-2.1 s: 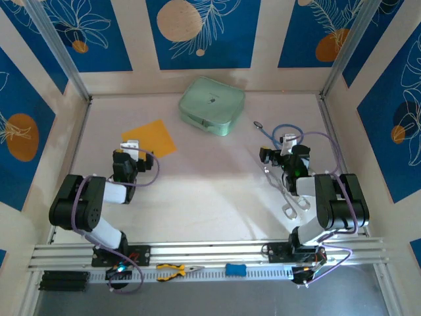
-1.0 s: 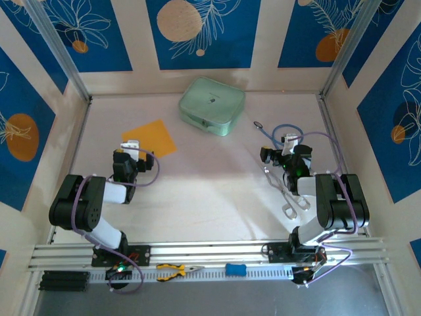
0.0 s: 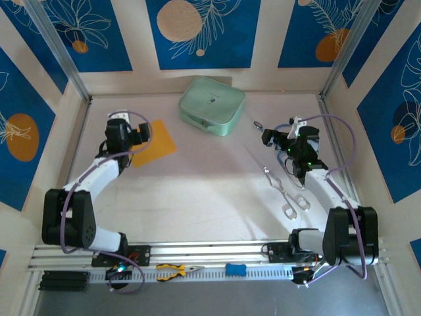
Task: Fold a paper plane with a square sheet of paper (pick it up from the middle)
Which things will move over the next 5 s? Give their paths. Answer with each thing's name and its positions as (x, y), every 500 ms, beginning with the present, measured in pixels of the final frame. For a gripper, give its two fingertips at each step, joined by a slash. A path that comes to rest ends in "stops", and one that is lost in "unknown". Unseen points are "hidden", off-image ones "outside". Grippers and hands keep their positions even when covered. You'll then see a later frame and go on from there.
orange square paper sheet: (149, 142) (149, 142) (149, 143) (155, 149) (169, 166) (180, 179) (181, 181) (184, 186) stops
robot's left gripper: (119, 131)/(142, 127) (145, 134)/(163, 126) (149, 144)/(166, 134) (156, 153)/(174, 144) (179, 176)/(198, 175) (174, 177)/(194, 176) (177, 185)/(197, 184) (171, 173)/(194, 174) (171, 180)/(191, 179) (172, 181)/(193, 184) (173, 182)/(194, 185)
robot's right gripper: (268, 131)/(288, 135) (247, 146)/(261, 154) (233, 156)/(247, 164) (237, 164)/(253, 174) (241, 167)/(257, 178) (238, 167)/(254, 177) (241, 165)/(259, 173) (244, 164)/(260, 172) (229, 168)/(245, 173) (227, 174)/(243, 179) (226, 174)/(243, 179)

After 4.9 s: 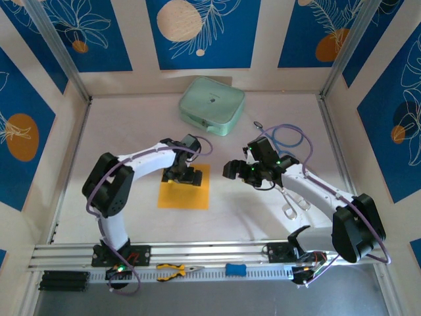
orange square paper sheet: (184, 186) (184, 186) (184, 186) (185, 186) (185, 186) (184, 186) (185, 186) (185, 186) (190, 186) (202, 181) (216, 176)
robot's left gripper: (173, 181)/(194, 184) (172, 183)/(194, 186) (173, 183)/(194, 186) (173, 184)/(194, 187) (172, 184)/(195, 187) (173, 182)/(195, 185) (173, 185)/(195, 187) (175, 185)/(195, 187) (183, 185)/(194, 186) (194, 179)/(204, 178) (211, 176)/(219, 174)
robot's right gripper: (226, 174)/(243, 179) (226, 174)/(243, 179) (226, 175)/(242, 180) (226, 175)/(243, 180) (227, 176)/(244, 181) (227, 176)/(244, 181) (228, 177)/(245, 182) (230, 174)/(250, 181) (239, 171)/(259, 179) (243, 171)/(260, 182) (241, 170)/(255, 180)

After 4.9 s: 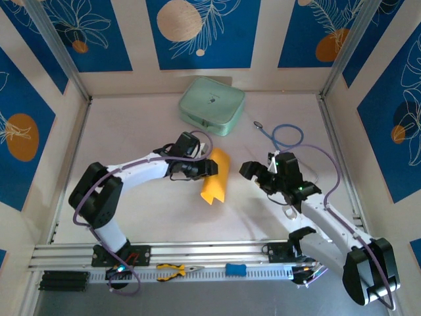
orange square paper sheet: (215, 176) (220, 179) (220, 181) (217, 182) (215, 183) (215, 184) stops
robot's left gripper: (210, 176)/(218, 173) (213, 179)/(221, 177) (215, 185)/(221, 182) (212, 183)/(218, 178) (202, 186)/(212, 182) (203, 187)/(211, 184) (204, 189)/(212, 184) (197, 186)/(209, 182) stops
robot's right gripper: (241, 169)/(256, 180) (238, 173)/(250, 182) (237, 175)/(247, 184) (234, 178)/(243, 186) (232, 180)/(241, 187) (230, 180)/(239, 188) (230, 181)/(239, 189) (228, 183)/(236, 189) (226, 185)/(234, 191) (223, 183)/(226, 186) (218, 185)/(219, 186)

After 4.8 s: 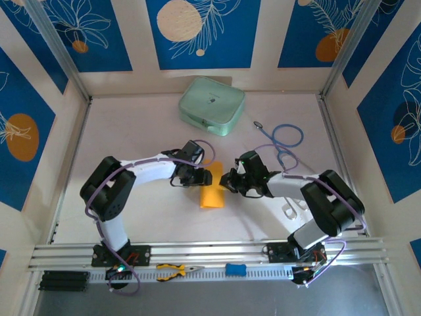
robot's right gripper: (220, 183)/(221, 184) (218, 187)/(218, 188) (218, 187)/(218, 188) (217, 187)/(218, 188) (217, 186)/(219, 187) (234, 175)/(238, 178) (238, 180)/(242, 183) stops

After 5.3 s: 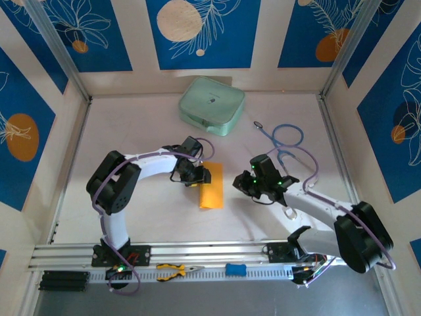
robot's right gripper: (235, 184)/(238, 185) (221, 182)/(221, 182) (227, 179)/(227, 179) (234, 179)/(234, 180) (232, 180)/(232, 180) (228, 179)/(229, 179) (241, 182)/(241, 182) (241, 182)/(242, 183) (241, 182)/(242, 183) (239, 183)/(239, 183) (228, 181)/(228, 181)

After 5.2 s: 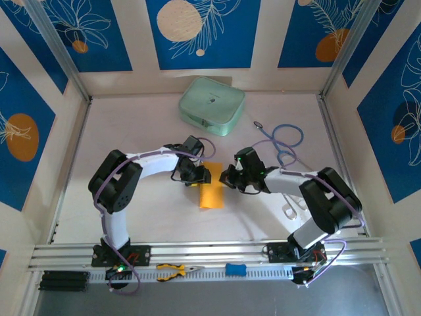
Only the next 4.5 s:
robot's right gripper: (221, 180)/(221, 180) (216, 180)/(216, 181) (231, 179)/(231, 179) (237, 179)/(237, 179) (237, 179)/(237, 180) (236, 181)/(236, 181) (235, 181)/(235, 181) (220, 179)/(221, 179) (217, 184)/(217, 184) (219, 183)/(220, 183)

